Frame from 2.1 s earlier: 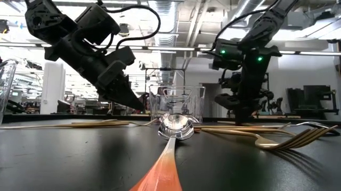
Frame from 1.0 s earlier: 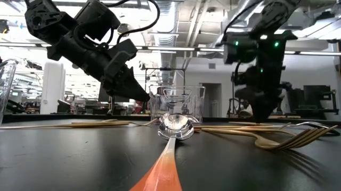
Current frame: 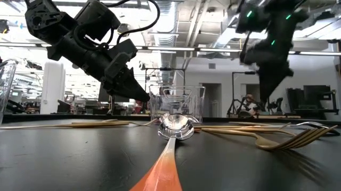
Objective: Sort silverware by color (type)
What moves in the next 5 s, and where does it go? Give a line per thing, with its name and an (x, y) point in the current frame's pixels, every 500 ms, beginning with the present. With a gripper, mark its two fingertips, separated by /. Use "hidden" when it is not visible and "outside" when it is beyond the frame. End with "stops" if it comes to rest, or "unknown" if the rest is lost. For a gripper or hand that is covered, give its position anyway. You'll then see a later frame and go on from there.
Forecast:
gold fork: (259, 125) (254, 125) (249, 125) stops
right gripper: (262, 102)/(265, 101) (249, 113)/(251, 112) (235, 124)/(238, 124) (234, 124)/(238, 124) (237, 76)/(240, 77) (234, 85)/(237, 87) (237, 99)/(240, 101) (237, 99)/(240, 101) (238, 104)/(240, 106) (244, 106)/(248, 107) (251, 107)/(255, 109)

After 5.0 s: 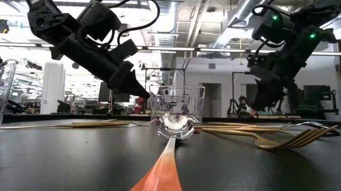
left gripper: (150, 97)/(148, 97) (149, 97)/(147, 97) (149, 97)/(147, 97) (149, 97)/(147, 97) (149, 97)/(147, 97) (149, 97)/(147, 98) (149, 97)/(147, 98) (149, 96)/(147, 97) (152, 90)/(150, 91) (153, 89)/(151, 90) (155, 86)/(153, 87)
right gripper: (251, 107)/(255, 109) (250, 112)/(254, 114) (246, 116)/(250, 118) (239, 120)/(243, 121) (232, 124)/(235, 125) (238, 121)/(241, 123) (250, 104)/(254, 106) (257, 64)/(261, 66) outside outside outside

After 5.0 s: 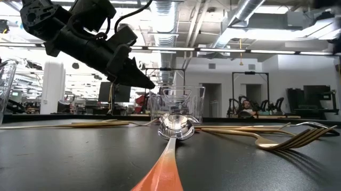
gold fork: (118, 123) (118, 123) (118, 123) (118, 123) (119, 123) (117, 116) (104, 85) (97, 66) hidden hidden hidden
left gripper: (155, 86)/(153, 87) (157, 56)/(155, 59) (137, 68)/(134, 70) (120, 83)/(117, 84) (124, 114)/(119, 115) (124, 116)/(120, 117) (112, 84)/(109, 86) (105, 65)/(102, 67) outside outside outside
right gripper: outside (280, 90)/(283, 92) (223, 84)/(228, 89) (178, 80)/(184, 88) (180, 80)/(186, 89) (180, 81)/(186, 89) (180, 81)/(186, 89) (180, 82)/(186, 90) (180, 82)/(186, 90) (179, 82)/(185, 90) (176, 81)/(183, 88)

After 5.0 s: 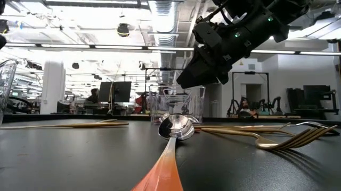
gold fork: (245, 127) (245, 127) (245, 127) (245, 127) (245, 127) (245, 127) (245, 127) (245, 127) (245, 127) (251, 126) (255, 126)
silver spoon with orange handle: (181, 126) (181, 126) (181, 126) (181, 126) (181, 126) (181, 126) (181, 126) (181, 126) (183, 126) (187, 120) (185, 114)
left gripper: outside outside outside outside outside outside (126, 56)/(124, 64) (134, 65)/(131, 72) (137, 77)/(133, 83) (132, 88)/(129, 93) (130, 94)/(127, 99)
right gripper: (176, 81)/(183, 88) (175, 80)/(182, 87) (174, 79)/(181, 86) (179, 86)/(186, 93) (180, 91)/(187, 97) (176, 92)/(183, 98) (172, 93)/(179, 98) (170, 110)/(178, 112) (171, 123)/(178, 124) (177, 119)/(182, 120) (178, 109)/(182, 111)

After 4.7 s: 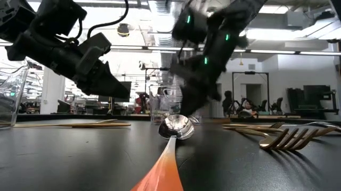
silver spoon with orange handle: (190, 117) (183, 111) (175, 106) (176, 118) stops
silver spoon with orange handle: (296, 127) (296, 127) (296, 127) (296, 127) (296, 127) (292, 122) (289, 118) (277, 107) (236, 66) (197, 68) (185, 83)
right gripper: (181, 115)/(185, 116) (177, 106)/(181, 107) (173, 96)/(177, 98) (186, 84)/(192, 86) (230, 98)/(233, 98) (246, 104)/(250, 104) (263, 110)/(266, 110) (267, 106)/(271, 106) (228, 61)/(231, 62) (193, 61)/(196, 63) (183, 75)/(185, 77)

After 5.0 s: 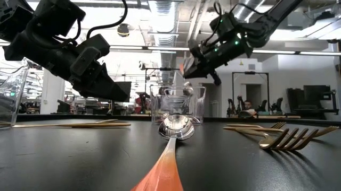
gold fork: (257, 126) (257, 126) (257, 126) (259, 126) (260, 127) (253, 122) (215, 95) (182, 60) (180, 55) (177, 49) hidden
silver spoon with orange handle: (185, 83) (182, 115) stops
left gripper: (128, 97)/(126, 101) (128, 97)/(125, 101) (127, 98)/(125, 101) (128, 96)/(126, 100) (129, 95)/(127, 99) (130, 94)/(127, 98) (132, 89)/(130, 93) (146, 60)/(143, 68) (165, 34)/(160, 43) (166, 30)/(164, 35) outside
right gripper: (183, 75)/(185, 77) (181, 73)/(185, 77) (201, 67)/(206, 73) (220, 88)/(225, 92) (239, 110)/(244, 112) (246, 122)/(250, 123) (204, 93)/(207, 96) (177, 58)/(180, 61) (175, 52)/(178, 56) (174, 48)/(177, 52) (176, 52)/(180, 56)

